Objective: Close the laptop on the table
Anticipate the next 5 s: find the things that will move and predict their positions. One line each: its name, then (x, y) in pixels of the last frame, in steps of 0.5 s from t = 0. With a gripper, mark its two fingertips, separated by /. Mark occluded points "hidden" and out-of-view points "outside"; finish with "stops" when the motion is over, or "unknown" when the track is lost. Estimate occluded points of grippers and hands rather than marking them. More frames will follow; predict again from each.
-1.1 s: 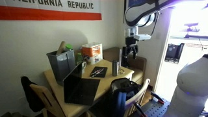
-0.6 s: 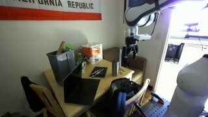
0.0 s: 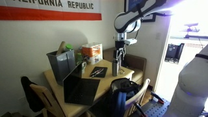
silver laptop: (79, 87) (79, 87) (79, 87) (79, 87) (79, 87) (81, 87) (83, 89) (83, 90) stops
gripper: (122, 60)/(117, 63) (100, 63)/(97, 67) (78, 61)/(76, 66) (71, 68)/(69, 73) (72, 71)/(69, 77) (78, 73)/(76, 78) (87, 80)/(86, 85) (93, 88)/(92, 93) (96, 92)/(95, 98) (95, 92)/(94, 98) (95, 87)/(94, 92)

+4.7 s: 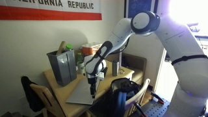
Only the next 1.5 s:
gripper: (95, 92)/(94, 98) (95, 82)/(94, 87) (98, 65)/(96, 69) (103, 56)/(101, 59)

